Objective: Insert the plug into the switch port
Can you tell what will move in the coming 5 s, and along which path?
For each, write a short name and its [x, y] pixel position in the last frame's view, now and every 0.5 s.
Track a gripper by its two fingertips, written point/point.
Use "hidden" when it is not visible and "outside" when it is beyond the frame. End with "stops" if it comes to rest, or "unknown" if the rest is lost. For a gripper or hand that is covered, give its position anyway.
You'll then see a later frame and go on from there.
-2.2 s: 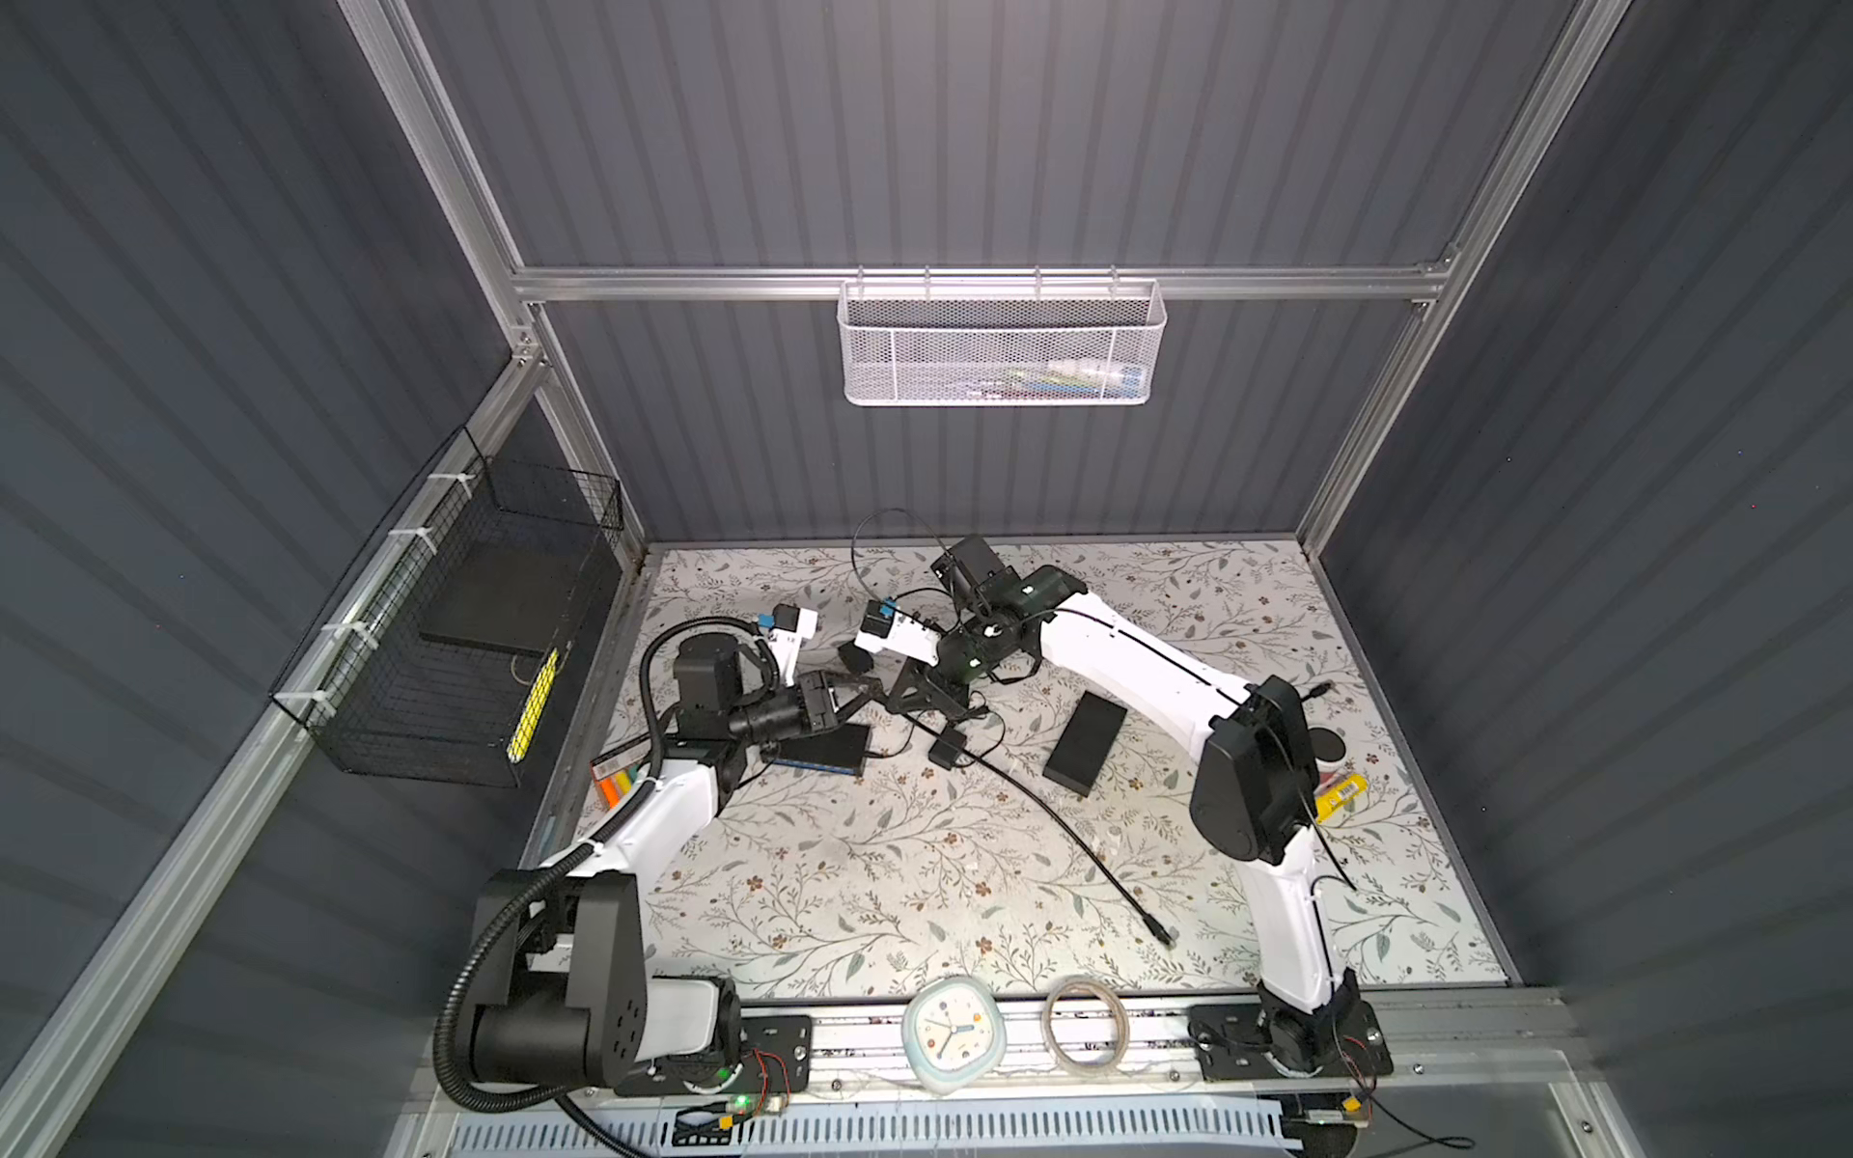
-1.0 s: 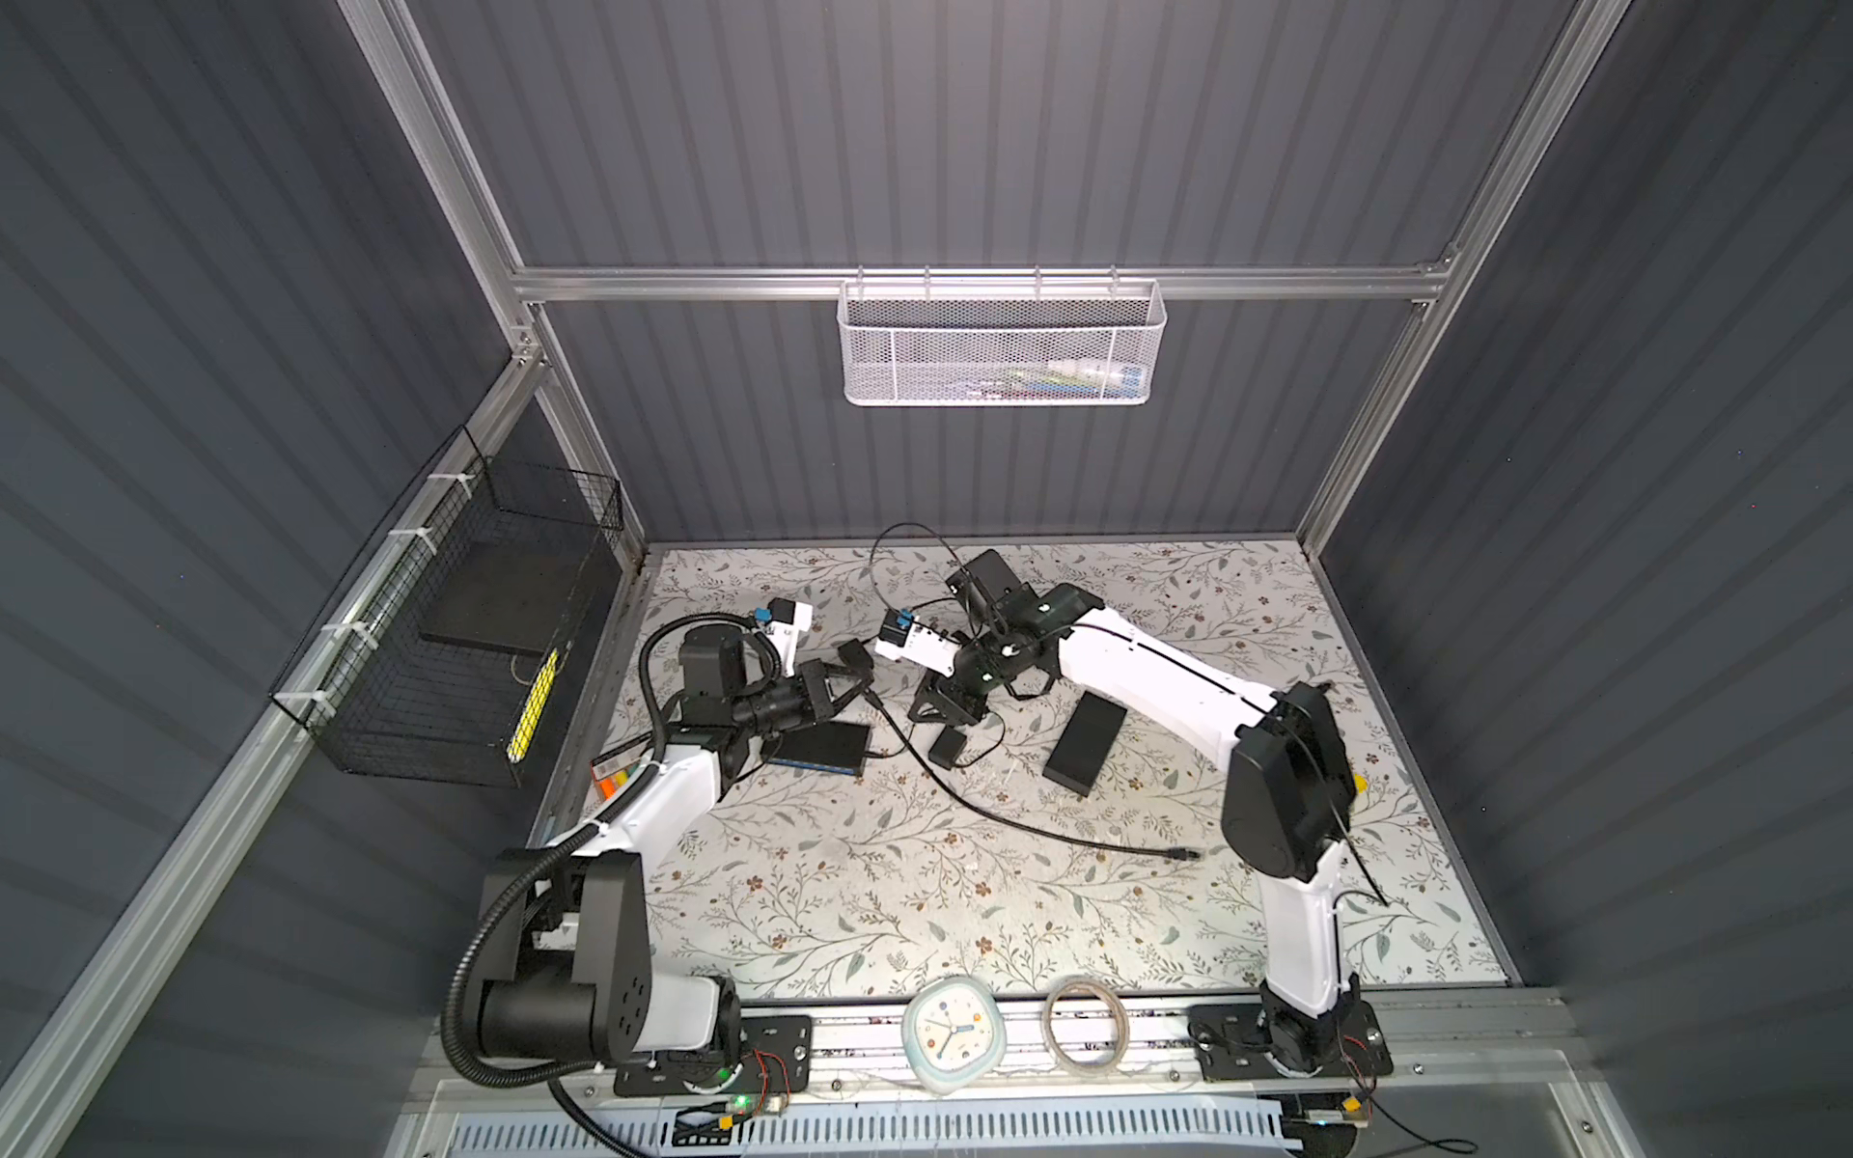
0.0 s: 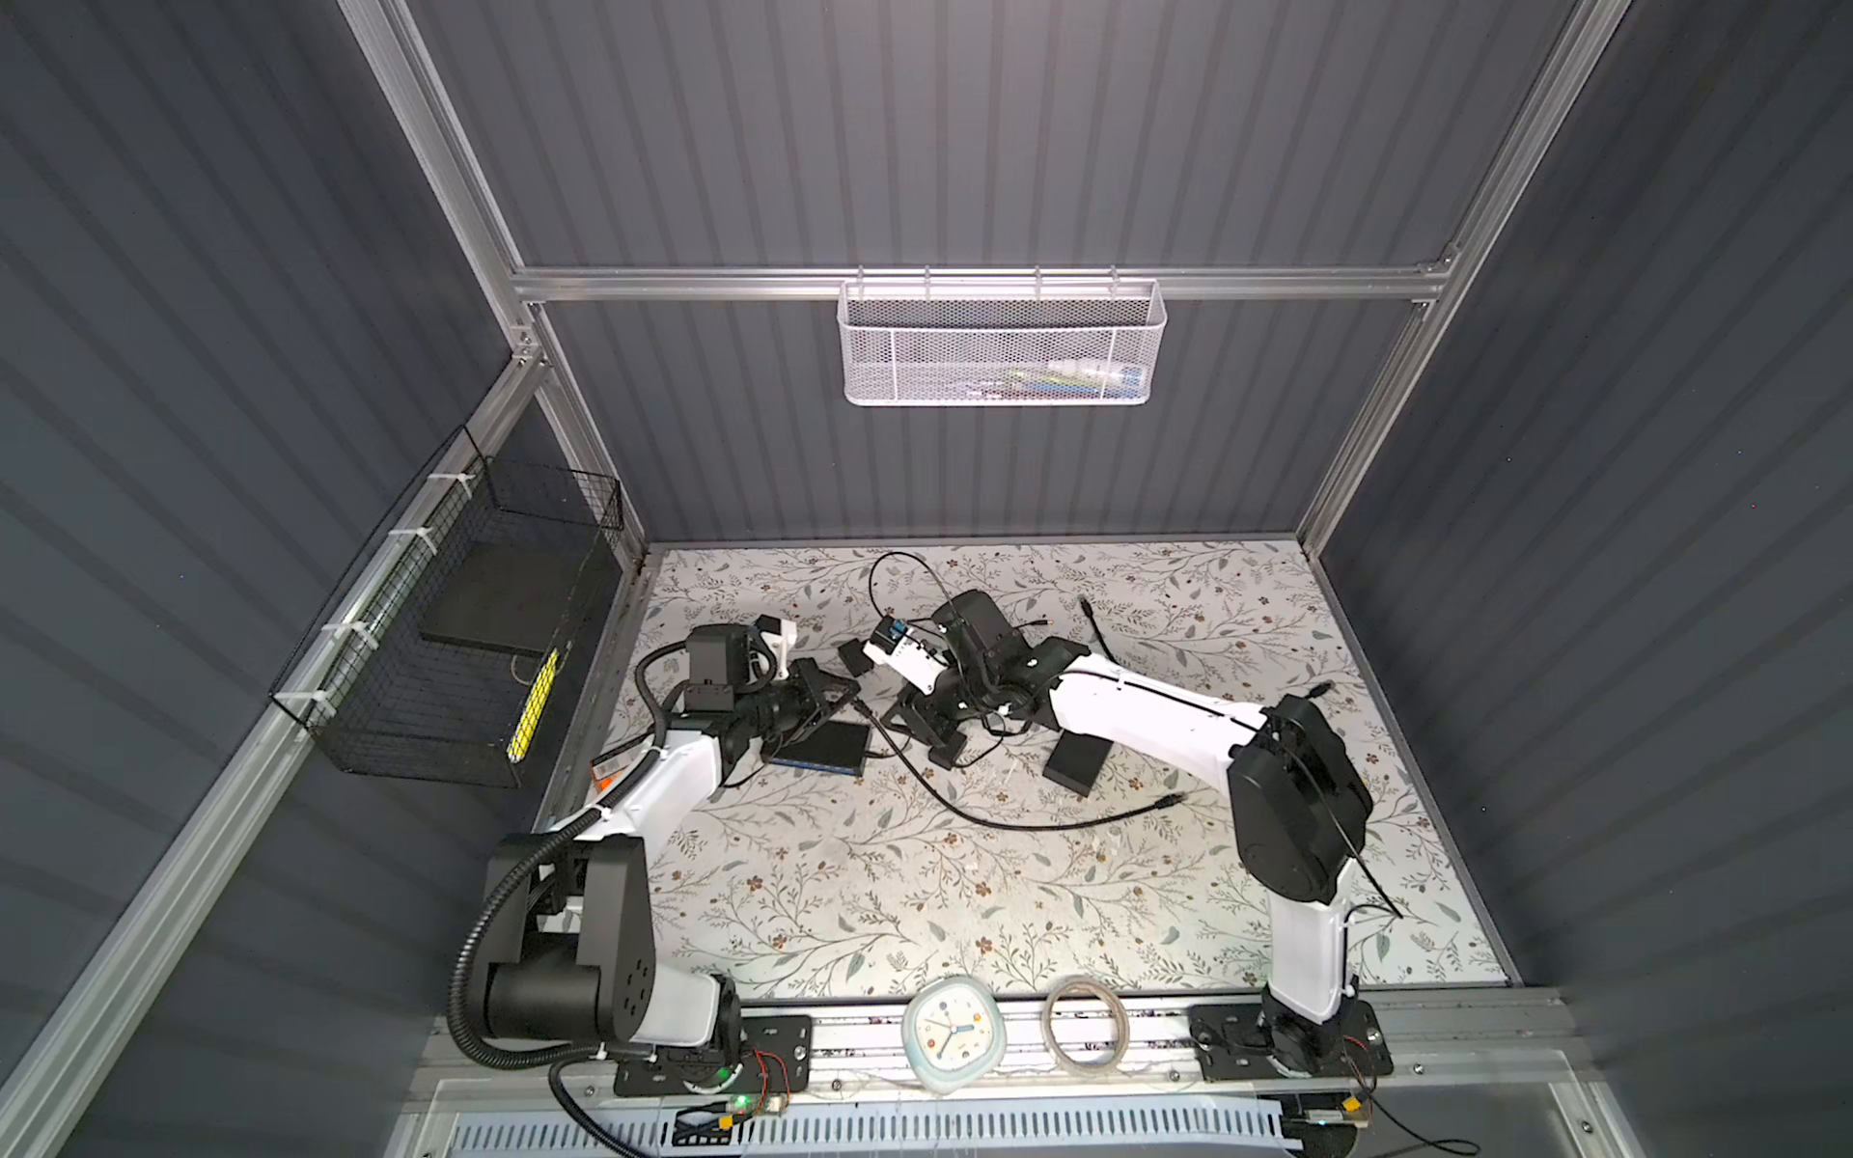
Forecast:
robot's left gripper: [857, 689]/[858, 688] [857, 690]/[858, 688] [856, 692]/[858, 690] [856, 692]/[858, 690] [857, 692]/[858, 690] [857, 692]/[858, 690] [856, 693]/[858, 692] [769, 669]/[787, 651] [832, 692]/[849, 677] [861, 701]/[872, 690] [865, 699]/[871, 694]
robot's right gripper: [884, 724]/[899, 701] [856, 717]/[868, 699] [852, 709]/[859, 699] [850, 712]/[858, 700] [850, 713]/[858, 701] [851, 717]/[856, 708] [851, 716]/[855, 711] [864, 741]/[868, 736] [873, 743]/[877, 738] [871, 730]/[875, 724] [864, 718]/[868, 712]

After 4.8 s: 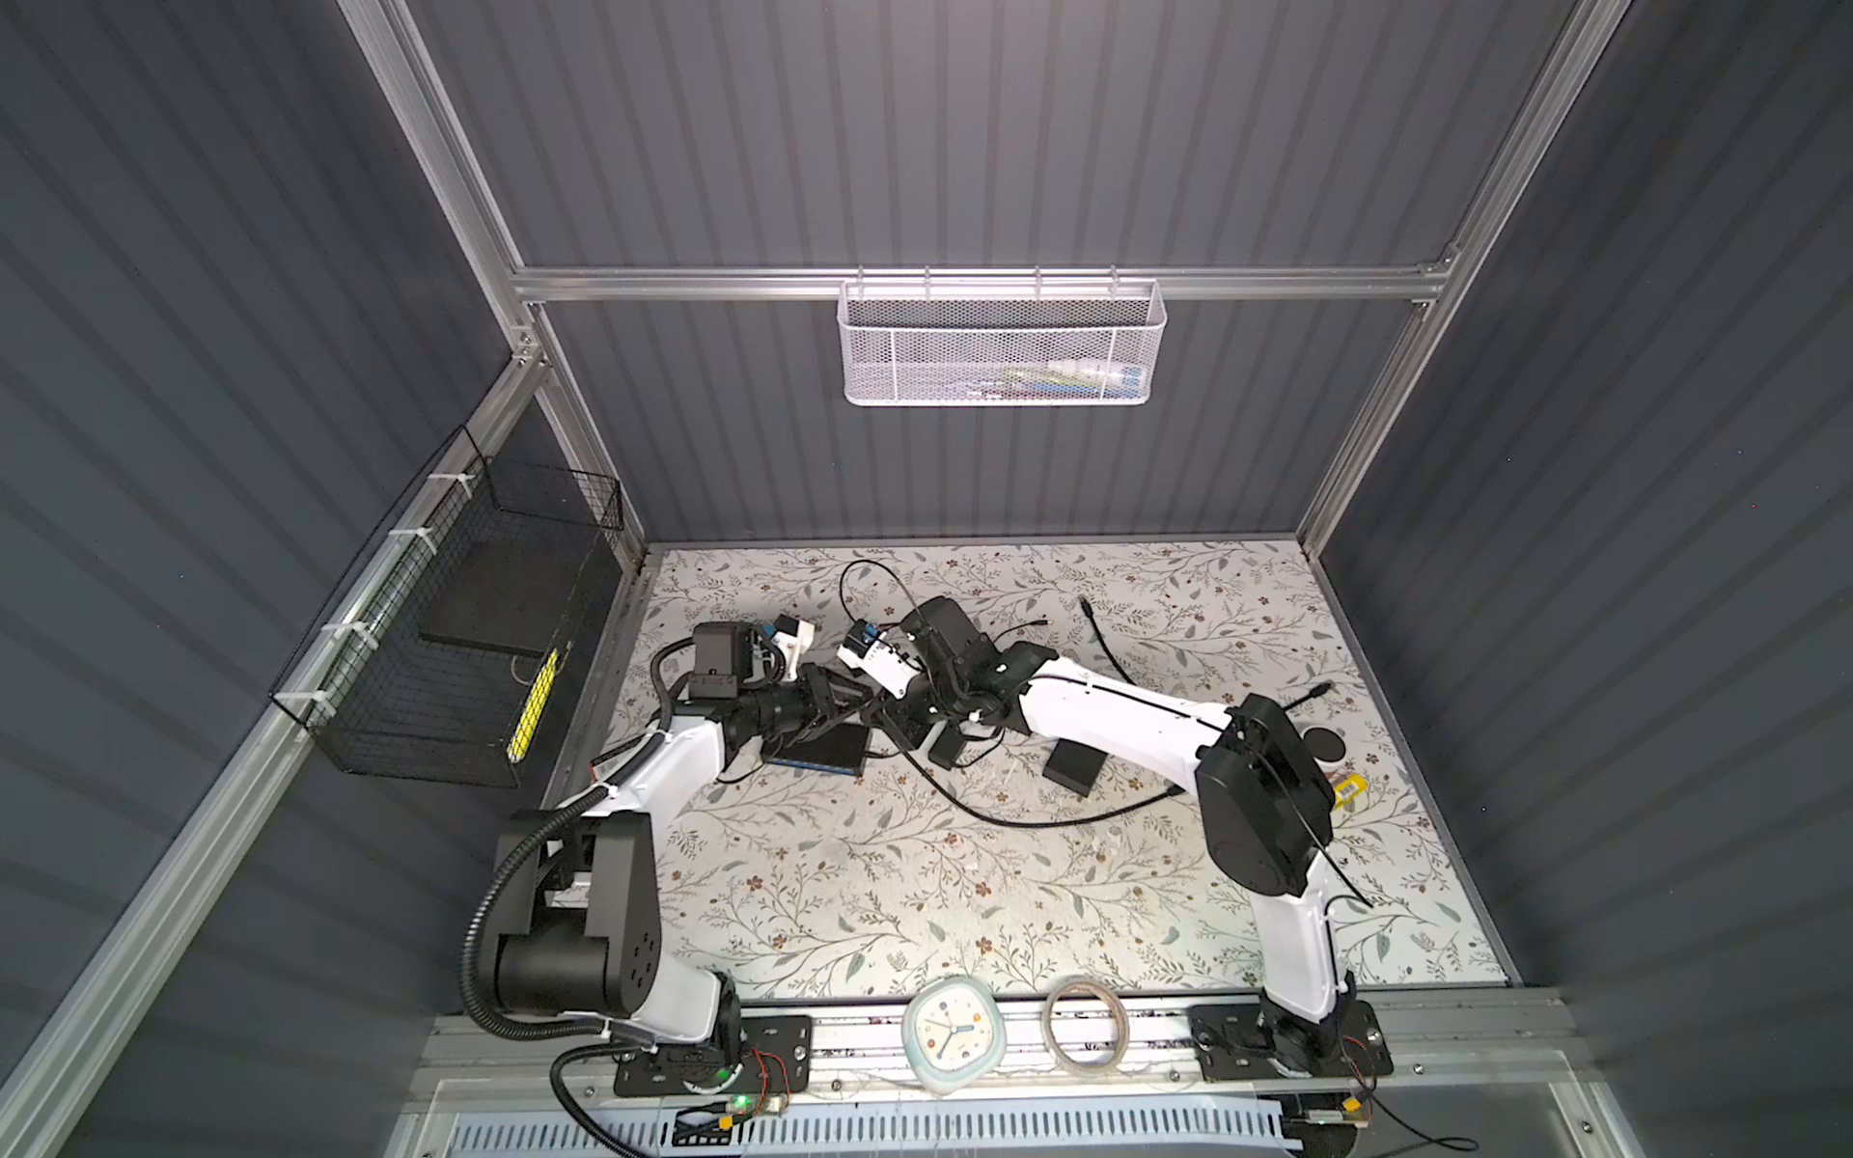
robot's left gripper: [864, 701]/[872, 694] [867, 701]/[869, 699] [867, 700]/[869, 699] [869, 701]/[870, 699] [869, 701]/[870, 699] [869, 701]/[870, 699] [763, 690]/[783, 671] [751, 732]/[773, 711] [757, 731]/[777, 710] [761, 751]/[780, 728] [757, 768]/[776, 744]

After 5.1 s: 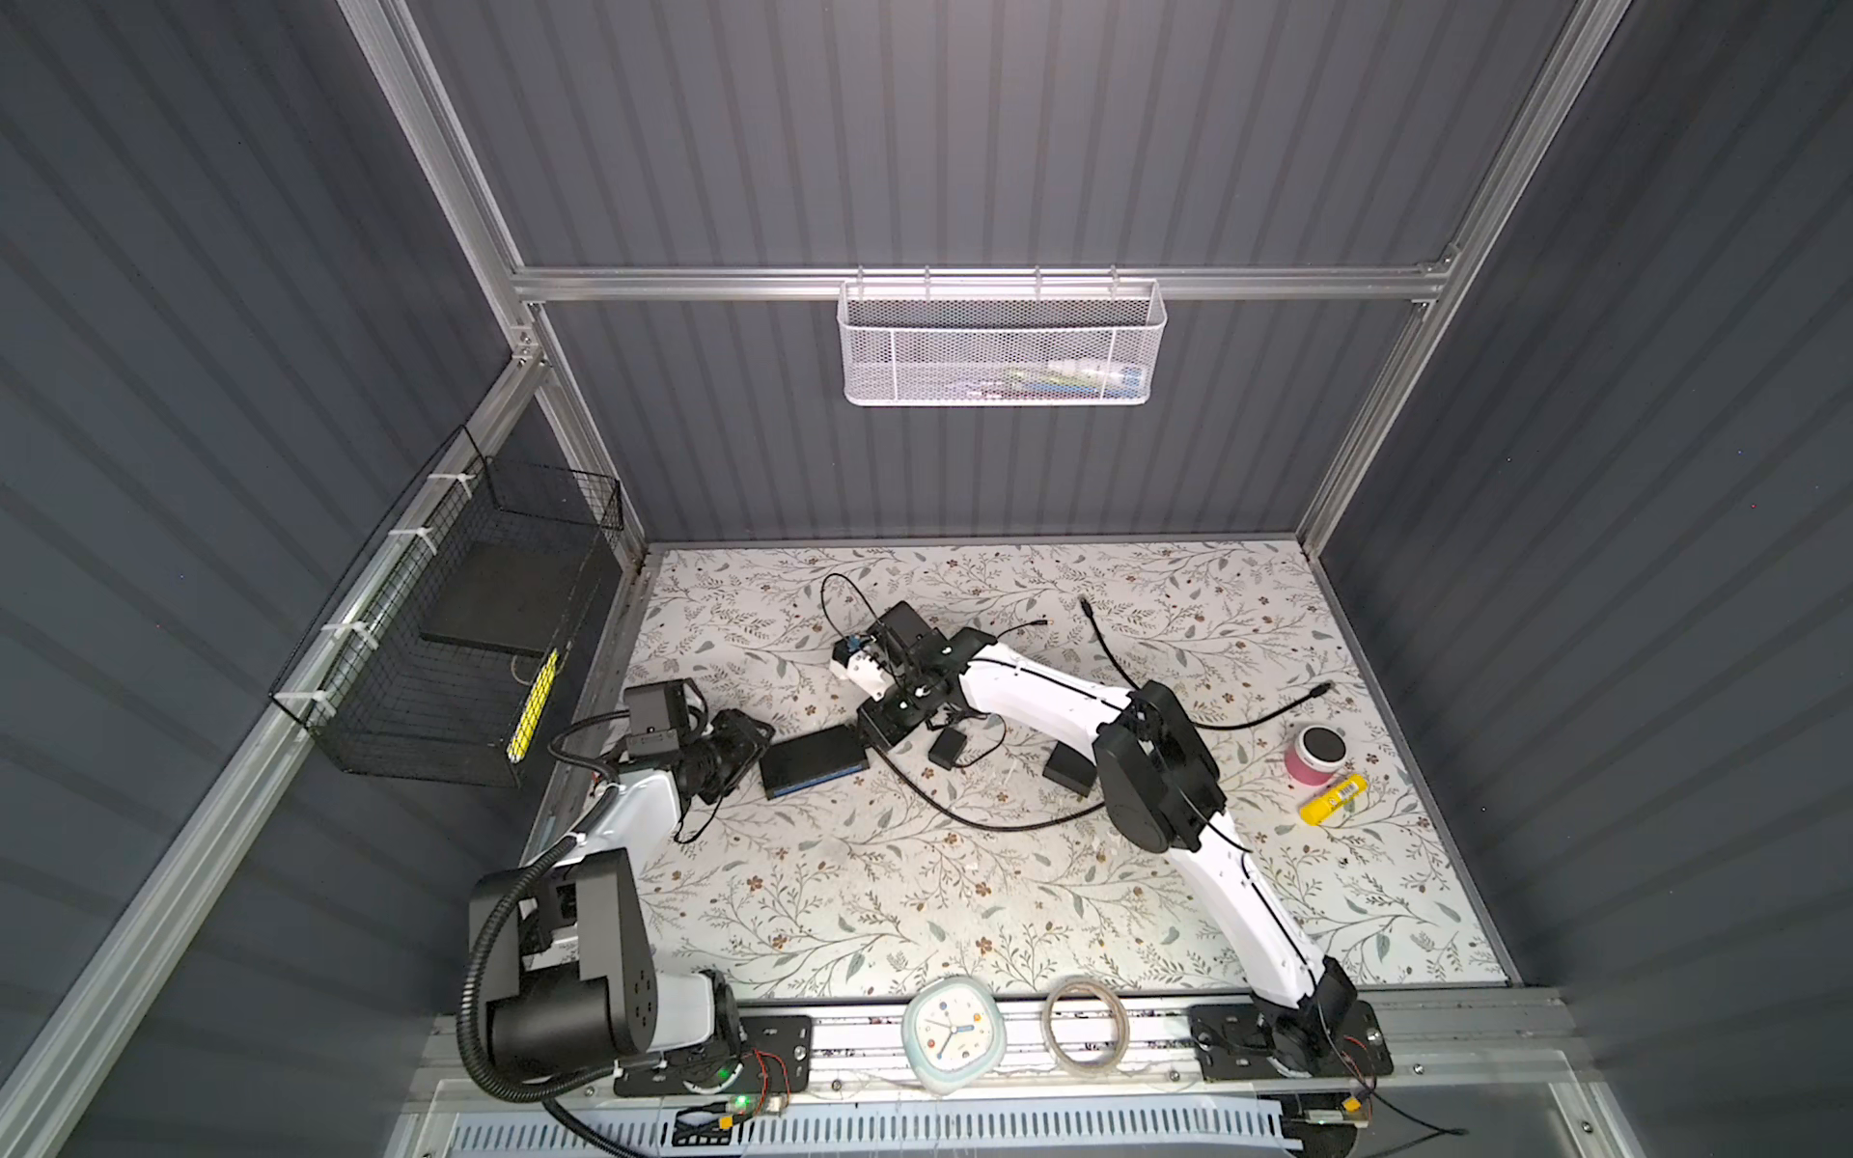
black network cable with plugs: [996, 825] [1007, 845] [999, 859] [993, 863] stops
robot's left gripper: [751, 755]/[771, 731] [776, 712]/[794, 693] [799, 724]/[815, 707] [803, 744]/[819, 726] stops
robot's right gripper: [857, 740]/[861, 737] [874, 771]/[877, 767] [863, 797]/[868, 793] [860, 807]/[865, 803] stops

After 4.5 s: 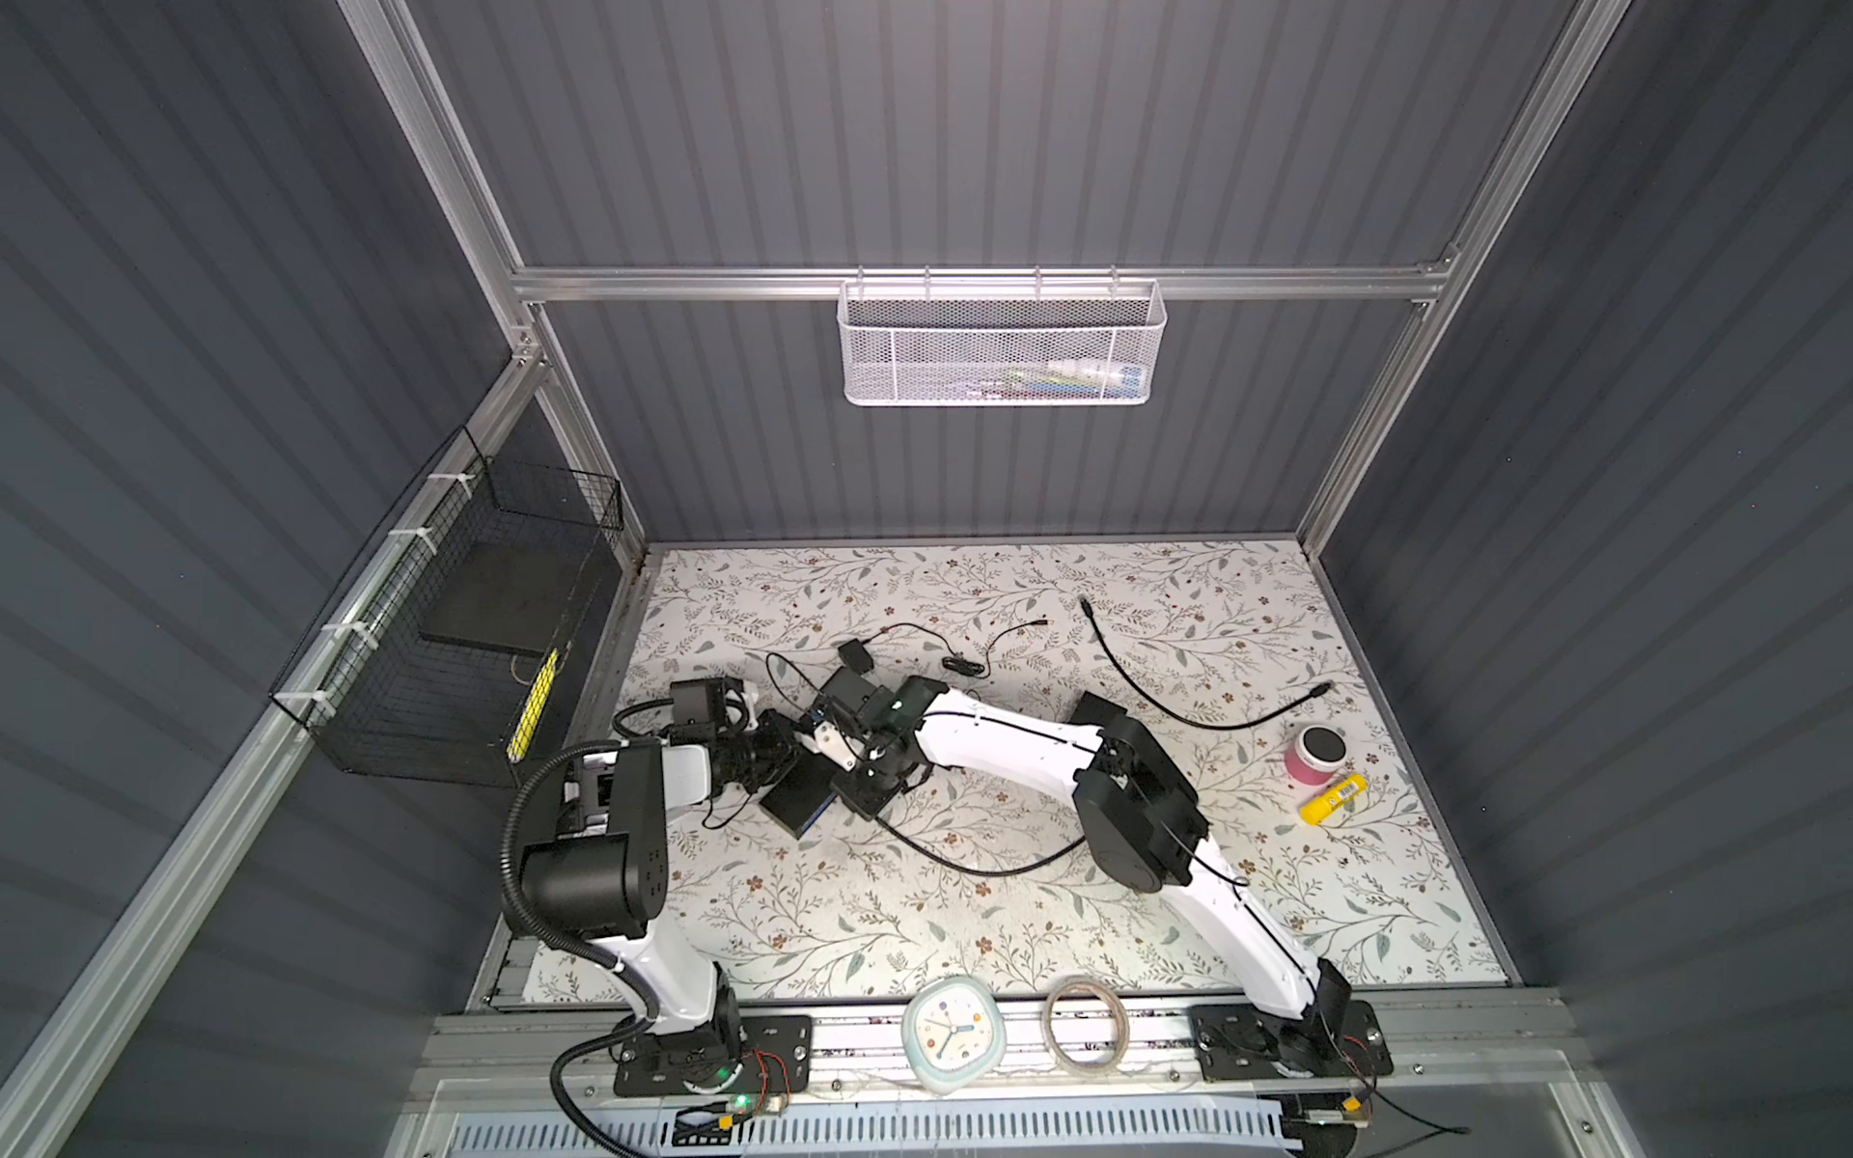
black network cable with plugs: [987, 871] [987, 870] [987, 868] [989, 868] [996, 867] [1005, 860] [1009, 859] stops
black network switch with blue ports: [802, 787] [802, 787] [802, 787] [806, 787] [816, 787] [827, 780] [833, 778] stops
robot's left gripper: [809, 747]/[819, 736] [810, 745]/[820, 734] [810, 746]/[820, 735] [813, 745]/[821, 736] [825, 744]/[833, 736] [829, 742]/[836, 734] [837, 741]/[845, 733] [842, 736]/[850, 730] stops
robot's right gripper: [853, 806]/[857, 802] [848, 808]/[852, 803] [849, 805]/[854, 800] [849, 801]/[853, 797] [862, 799]/[866, 794] [867, 785]/[871, 780] [875, 789]/[879, 785] stops

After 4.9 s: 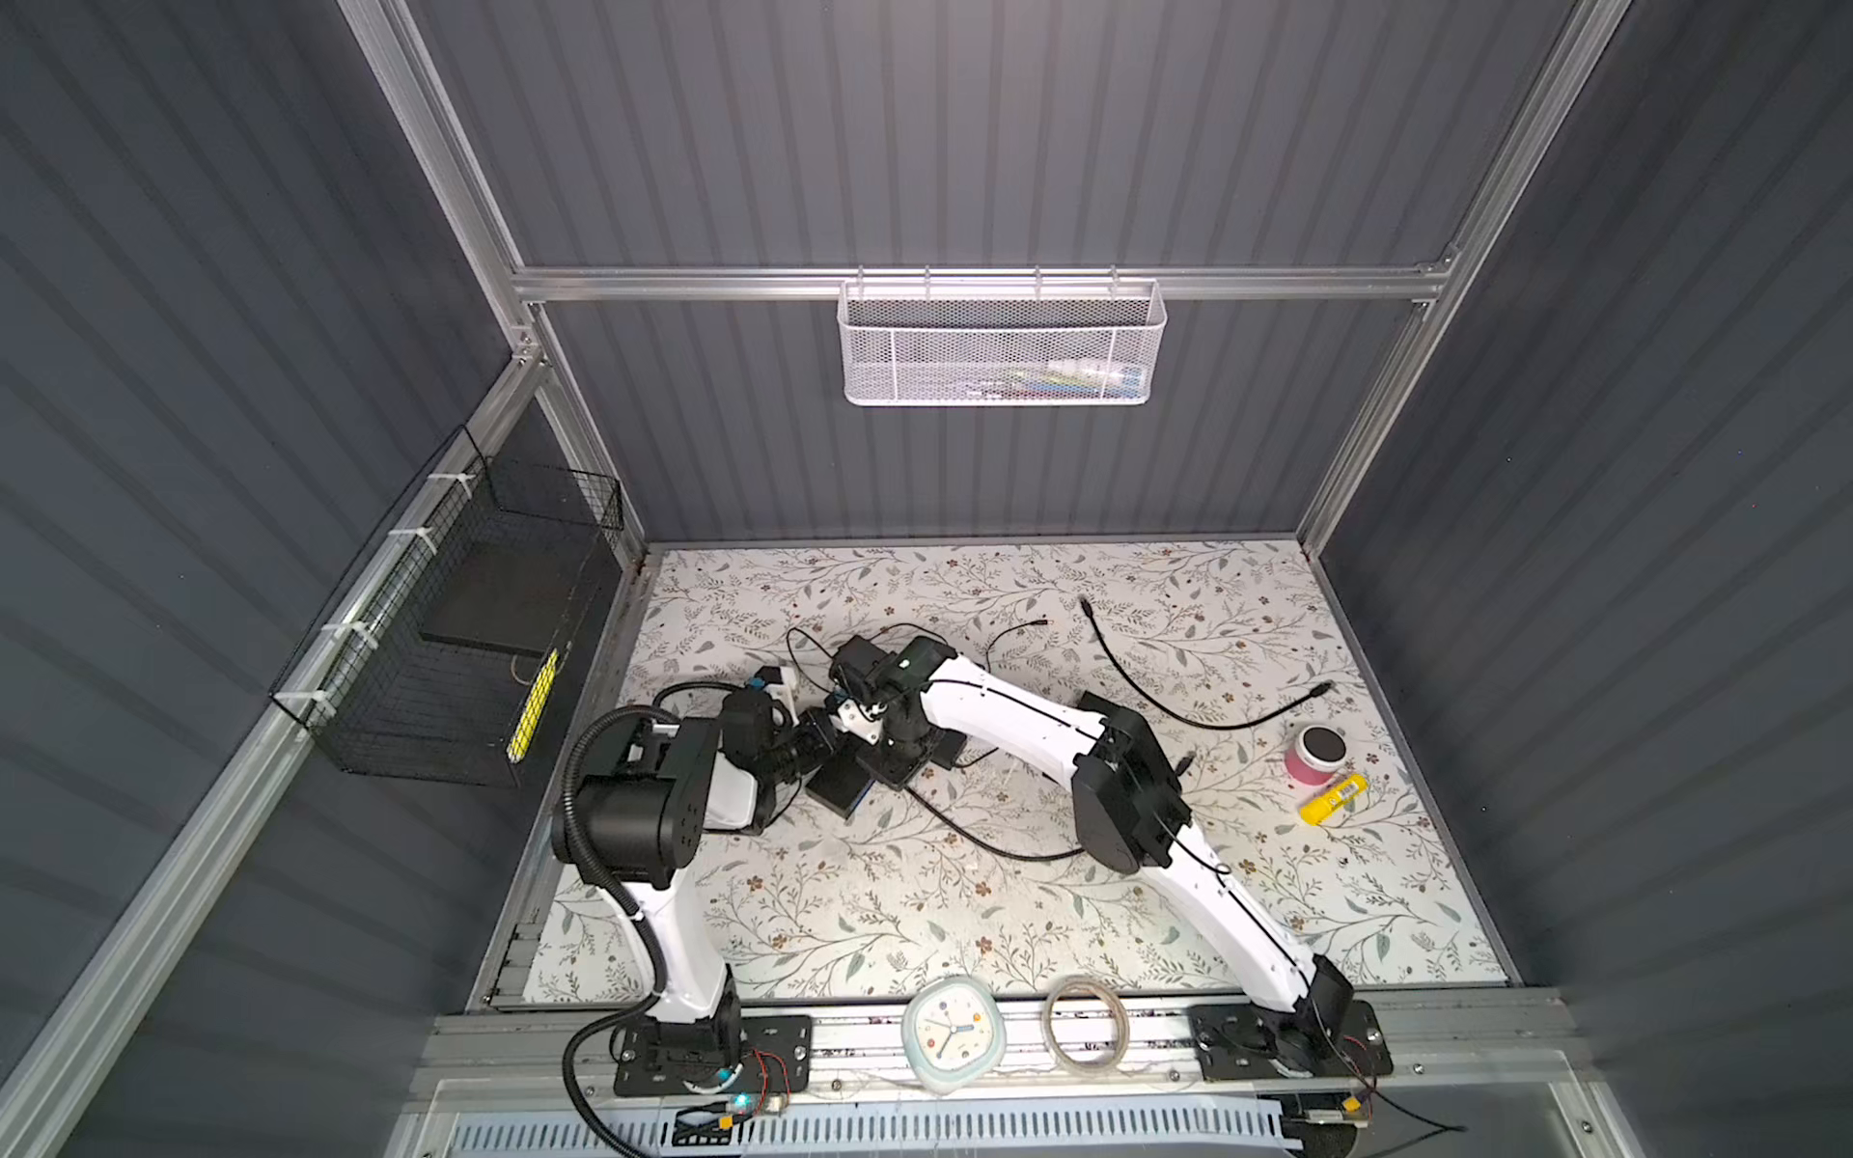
black network switch with blue ports: [845, 773] [851, 773] [857, 773] [864, 774] [876, 775] stops
robot's left gripper: [852, 731]/[859, 726] [857, 729]/[863, 725] [865, 732]/[870, 729] [869, 737]/[873, 735] [883, 743]/[891, 738] stops
robot's right gripper: [885, 782]/[889, 778] [890, 781]/[894, 777] [895, 781]/[899, 777] [900, 785]/[904, 780] [880, 763]/[892, 749] [935, 786]/[948, 771] [927, 799]/[940, 783] stops

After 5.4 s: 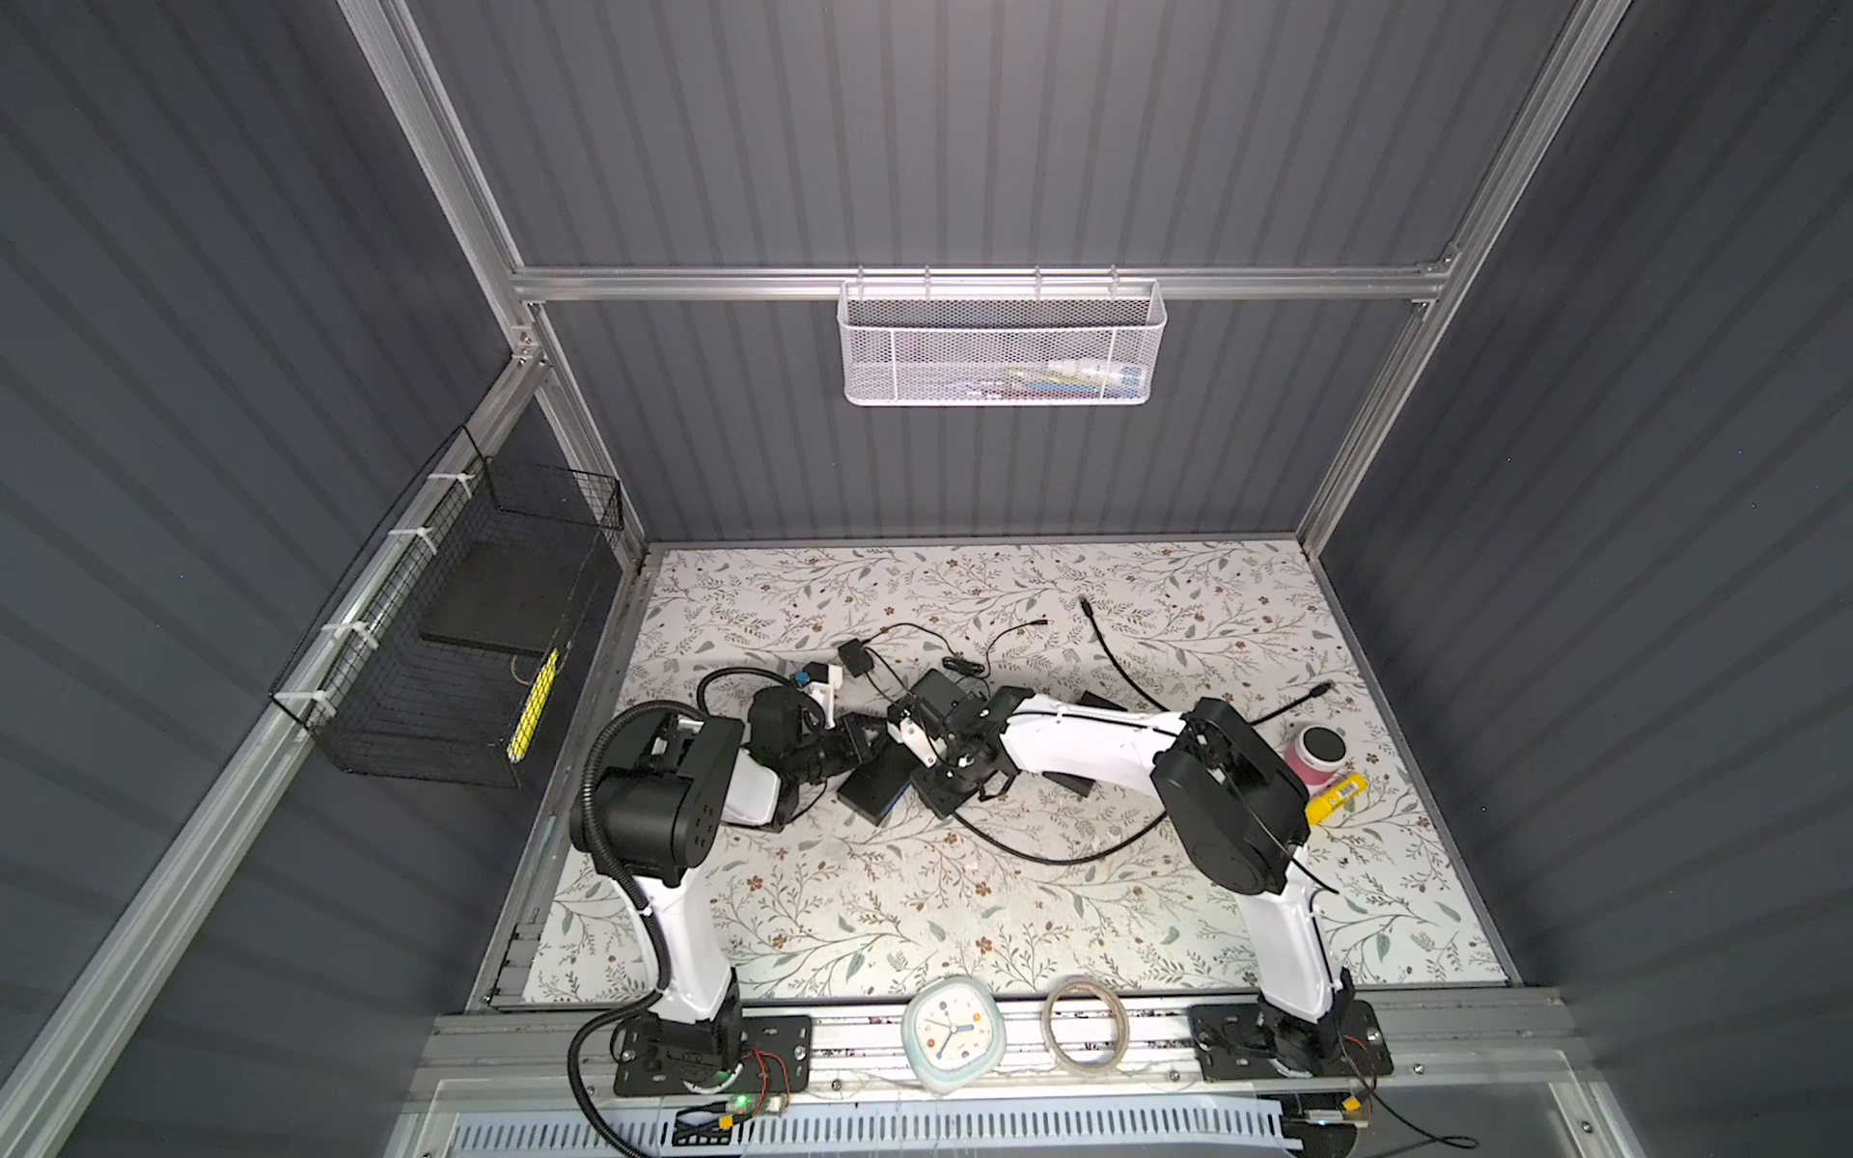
black network cable with plugs: [1051, 860] [1051, 859] [1051, 856] [1051, 854] [1051, 854] [1051, 854] [1030, 854] [985, 850] [932, 842] stops
black network switch with blue ports: [883, 776] [882, 775] [880, 772] [880, 770] [880, 770] [880, 770] [858, 774] [801, 773] [732, 767] hidden hidden
robot's left gripper: [891, 741]/[897, 738] [890, 740]/[896, 736] [889, 736]/[894, 734] [888, 734]/[894, 731] [889, 734]/[894, 732] [889, 732]/[895, 730] [834, 764]/[862, 746] [706, 781]/[758, 735] [697, 793]/[750, 747] [811, 729]/[869, 720] [909, 745]/[962, 723]
robot's right gripper: [928, 796]/[932, 793] [927, 793]/[931, 790] [925, 789]/[929, 785] [926, 782]/[929, 779] [925, 786]/[929, 783] [925, 785]/[929, 782] [901, 793]/[904, 789] [834, 783]/[837, 780] [772, 782]/[790, 764] [948, 684]/[980, 663] [1063, 698]/[1101, 682]

